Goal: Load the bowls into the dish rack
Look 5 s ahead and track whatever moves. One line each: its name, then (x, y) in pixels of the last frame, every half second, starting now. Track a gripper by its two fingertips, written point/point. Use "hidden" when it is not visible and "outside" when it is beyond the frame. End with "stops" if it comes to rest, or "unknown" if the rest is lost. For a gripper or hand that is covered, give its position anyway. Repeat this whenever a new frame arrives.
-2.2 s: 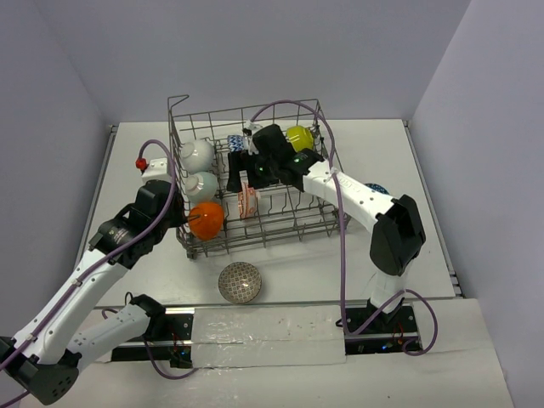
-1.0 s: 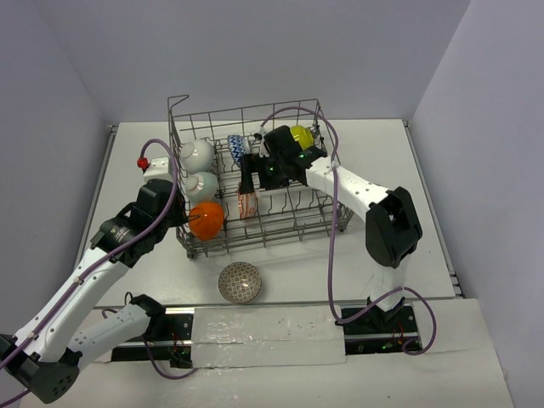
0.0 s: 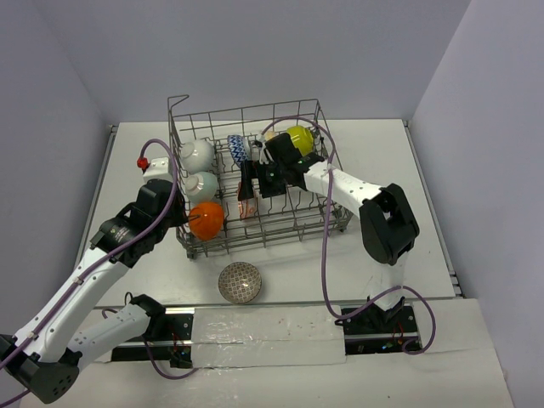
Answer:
robot's right gripper: (239, 198)/(262, 196) (239, 198)/(261, 197) (239, 198)/(260, 198) (238, 198)/(258, 199) (238, 196)/(257, 197) (237, 195)/(256, 195) (229, 195)/(247, 195) (234, 197)/(254, 195) (243, 196)/(265, 194) stops

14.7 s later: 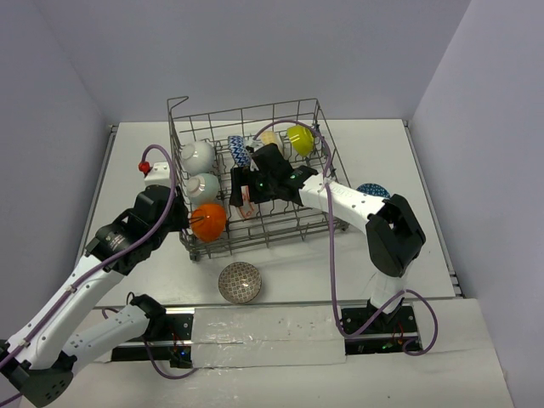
robot's right gripper: (229, 202)/(255, 198) (231, 202)/(255, 197) (232, 202)/(257, 197) (234, 201)/(258, 196) (237, 201)/(261, 197) (242, 199)/(266, 195) (251, 182)/(276, 177) (273, 172)/(301, 165) (281, 177)/(309, 170) stops

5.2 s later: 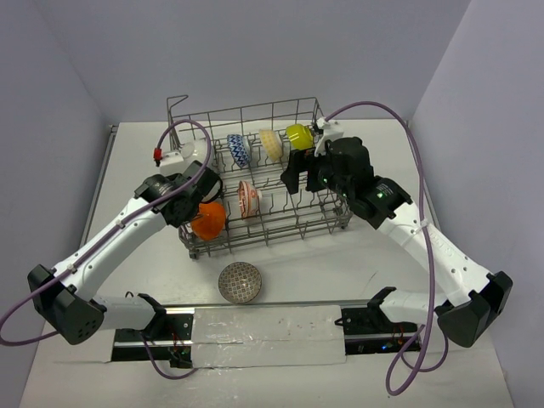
robot's left gripper: (171, 212)/(179, 209) (164, 212)/(172, 209) (159, 212)/(170, 209) (156, 206)/(168, 204) (180, 198)/(182, 198) (158, 198)/(176, 194) (154, 198)/(175, 194) (153, 190)/(175, 184) (150, 165)/(172, 157) (157, 170)/(179, 163) (159, 172)/(180, 166)
robot's right gripper: (282, 175)/(311, 168) (282, 175)/(311, 168) (282, 176)/(311, 168) (282, 176)/(311, 168) (282, 176)/(311, 168) (284, 175)/(312, 168) (305, 163)/(335, 162) (313, 162)/(342, 163) (325, 154)/(353, 157) (327, 161)/(348, 163) (335, 170)/(340, 170)

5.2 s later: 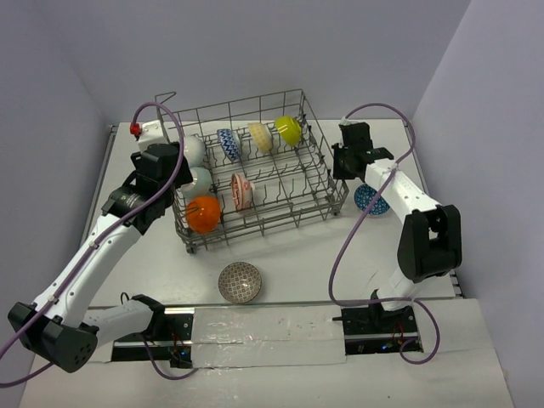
robot's left gripper: (160, 172)/(182, 165) (163, 173)/(184, 168) (167, 173)/(187, 168) (169, 172)/(189, 167) (171, 172)/(190, 168) stops
robot's right gripper: (335, 175)/(338, 175) (335, 185)/(338, 185) (342, 195)/(345, 196) (343, 196)/(346, 196) (343, 194)/(347, 195) (342, 192)/(347, 194) (342, 192)/(347, 194) (341, 190)/(347, 192) (341, 190)/(346, 191) (333, 179)/(354, 188) (337, 158)/(366, 169)

